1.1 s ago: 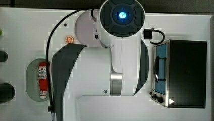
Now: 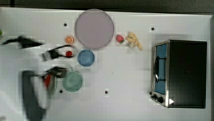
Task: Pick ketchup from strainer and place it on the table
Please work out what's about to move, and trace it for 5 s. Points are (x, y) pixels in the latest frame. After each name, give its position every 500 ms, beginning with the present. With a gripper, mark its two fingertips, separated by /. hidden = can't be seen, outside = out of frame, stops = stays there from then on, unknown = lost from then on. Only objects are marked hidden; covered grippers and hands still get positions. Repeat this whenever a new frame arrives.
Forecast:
red ketchup bottle: (44, 79) (44, 79) (44, 79) (44, 79) (44, 79) (41, 79) (32, 79) (30, 71) (62, 54) hidden (131, 60)
gripper: (61, 70)/(40, 63) (28, 84)/(8, 84) (39, 77)/(21, 78) (47, 77)/(32, 77) (50, 80)/(37, 79) (45, 80)/(35, 80) (33, 80)/(21, 77) (31, 75)/(17, 73) (75, 52)/(63, 49) (127, 52)/(117, 46) (130, 65)/(122, 59)

